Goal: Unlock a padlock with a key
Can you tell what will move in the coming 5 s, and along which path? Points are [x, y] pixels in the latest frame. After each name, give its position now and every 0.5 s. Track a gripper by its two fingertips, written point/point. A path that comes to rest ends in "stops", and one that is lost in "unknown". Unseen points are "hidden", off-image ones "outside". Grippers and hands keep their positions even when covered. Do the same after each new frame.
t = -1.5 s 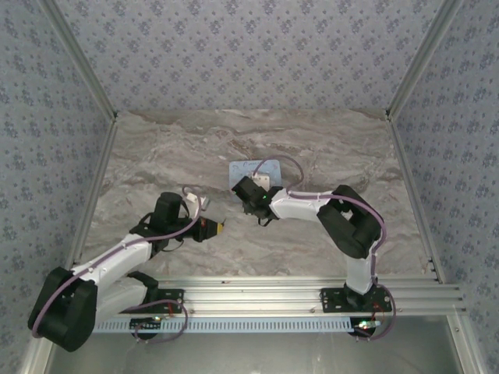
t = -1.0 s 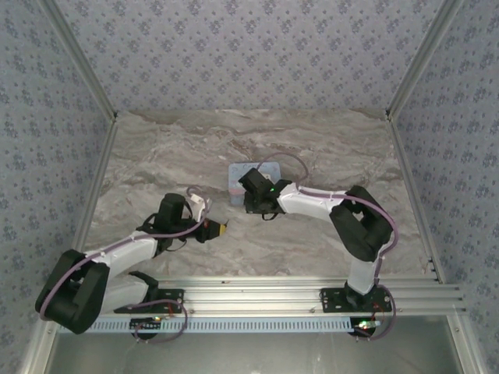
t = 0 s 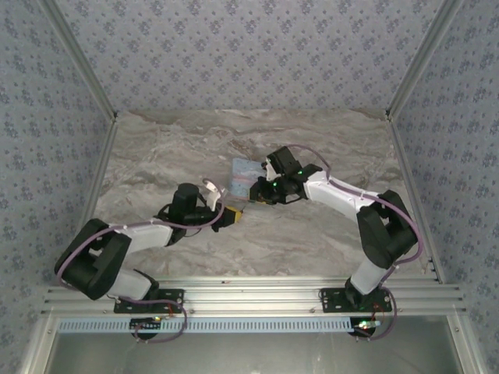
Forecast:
light blue cartoon tin box: [255, 182] [255, 182] [255, 183] [256, 183] [256, 184] [257, 183] [257, 183] [259, 183] [266, 185] stops
small silver key: [242, 211] [244, 209] [246, 208] [246, 207] [246, 206] [246, 204] [247, 203] [246, 204] [241, 208] [233, 208] [233, 203]
robot's left gripper: [239, 211]/[239, 211] [240, 208]/[241, 208] [244, 207]/[245, 208] [243, 204]/[244, 204] [243, 205]/[243, 205] [242, 202]/[242, 202] [243, 201]/[243, 201] [243, 201]/[244, 201] [236, 207]/[236, 207] [228, 207]/[228, 207] [229, 196]/[229, 196]
robot's right gripper: [249, 197]/[252, 198] [248, 197]/[252, 198] [249, 197]/[252, 199] [249, 197]/[253, 198] [250, 196]/[253, 198] [251, 194]/[254, 196] [251, 193]/[254, 195] [251, 193]/[254, 195] [258, 204]/[262, 205] [252, 199]/[265, 200] [244, 186]/[254, 183]

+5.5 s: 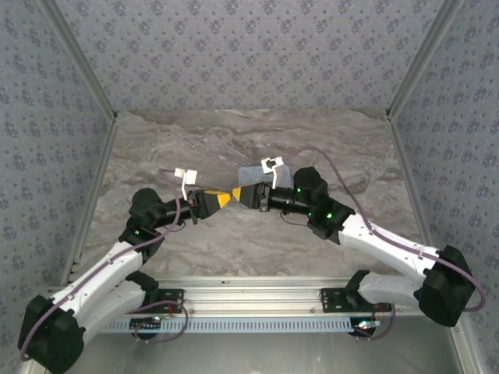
small silver key: [232, 197] [233, 198] [234, 199] [234, 201] [234, 202] [234, 204] [235, 203] [235, 201] [230, 205] [225, 215] [223, 221]
robot's left gripper: [228, 192]/[228, 192] [228, 193]/[228, 193] [229, 197]/[230, 200] [232, 194]/[232, 196] [232, 194]/[232, 195] [232, 195]/[232, 196] [232, 195]/[232, 196] [232, 196]/[232, 196] [226, 200]/[227, 200] [220, 214]/[220, 214] [218, 219]/[219, 219]
robot's right gripper: [233, 191]/[237, 190] [232, 191]/[232, 191] [236, 191]/[236, 191] [235, 195]/[235, 195] [234, 196]/[234, 196] [234, 196]/[234, 196] [233, 196]/[233, 196] [234, 195]/[234, 195] [244, 194]/[255, 191] [260, 209]/[274, 210] [256, 207]/[268, 207]

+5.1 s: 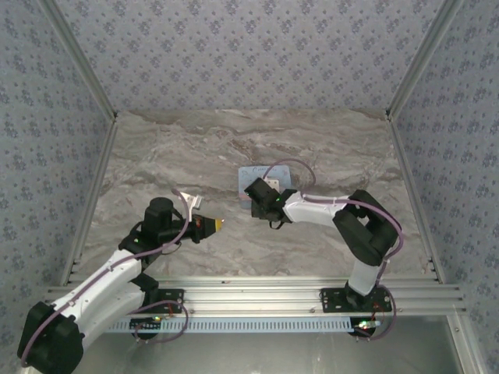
light blue cartoon tin box: [265, 187] [265, 185] [267, 182] [268, 180] stops
small silver key: [223, 221] [222, 223] [234, 217] [246, 212] [254, 205] [256, 198] stops
robot's left gripper: [218, 219]/[219, 220] [218, 221]/[219, 221] [226, 222]/[226, 222] [245, 213]/[245, 213] [250, 204]/[250, 204] [253, 194]/[253, 194] [253, 193]/[254, 193] [251, 197]/[251, 197] [252, 194]/[252, 194] stops
robot's right gripper: [256, 207]/[268, 207] [260, 204]/[264, 204] [261, 198]/[264, 198] [263, 193]/[266, 194] [260, 188]/[263, 190] stops

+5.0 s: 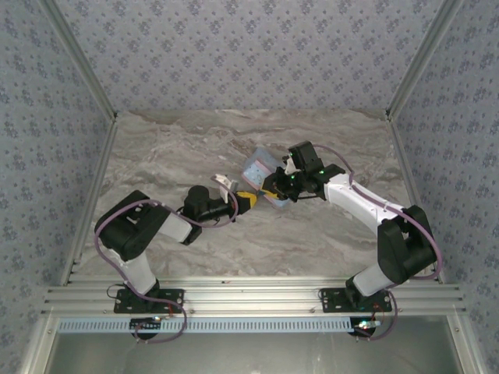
light blue cartoon tin box: [271, 177] [270, 176] [271, 179] [269, 180] [270, 182] [267, 182] [266, 184] [265, 190] [264, 197] stops
small silver key: [258, 196] [257, 196] [257, 199] [257, 199] [257, 202] [257, 201] [257, 203] [255, 213] [253, 223] stops
robot's left gripper: [254, 194]/[254, 194] [253, 193]/[253, 193] [254, 197]/[254, 197] [254, 197]/[254, 197] [253, 200]/[254, 200] [255, 197]/[255, 198] [254, 195]/[254, 195] [247, 216]/[247, 216] [248, 224]/[249, 224] stops
robot's right gripper: [261, 188]/[263, 190] [260, 189]/[262, 190] [260, 192]/[263, 194] [260, 192]/[262, 194] [260, 196]/[263, 197] [257, 195]/[260, 197] [254, 196]/[263, 201] [257, 206]/[271, 211] [256, 220]/[268, 227] [248, 219]/[259, 226] [249, 213]/[258, 220]

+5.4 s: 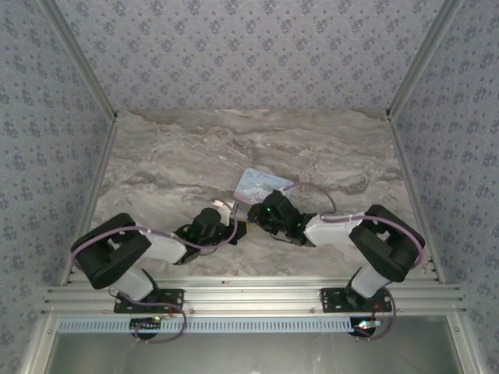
light blue cartoon tin box: [264, 194] [258, 192] [260, 186] [260, 185] [260, 184] [260, 185] [260, 186] [260, 187] [260, 191] stops
small silver key: [249, 224] [247, 224] [246, 216] [246, 215] [246, 214] [247, 215] [248, 217] [250, 219] [248, 221] stops
robot's left gripper: [247, 221]/[247, 221] [243, 221]/[247, 222] [239, 216]/[243, 215] [242, 214]/[245, 212] [243, 214]/[246, 212] [244, 211]/[246, 210] [245, 211]/[245, 210] [249, 215]/[249, 215] [246, 218]/[246, 218] stops
robot's right gripper: [248, 212]/[252, 215] [246, 211]/[249, 213] [248, 205]/[250, 207] [248, 203]/[250, 205] [248, 203]/[250, 205] [248, 203]/[250, 205] [248, 203]/[250, 205] [251, 207]/[253, 209] [247, 208]/[257, 216] [249, 212]/[260, 220] [246, 213]/[257, 222]

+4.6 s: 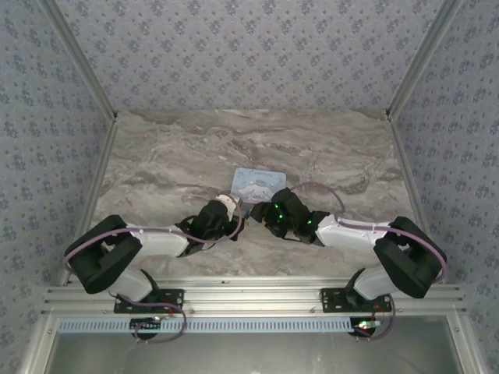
robot's left gripper: [242, 217]/[242, 217] [245, 219]/[245, 219] [248, 220]/[248, 220] [249, 220]/[249, 220] [250, 217]/[251, 217] [251, 220]/[251, 220] stops
robot's right gripper: [250, 213]/[261, 222] [246, 214]/[256, 222] [247, 213]/[254, 220] [245, 211]/[254, 221] [250, 214]/[254, 217] [256, 221]/[256, 221] [259, 219]/[265, 225] [257, 214]/[264, 221] stops

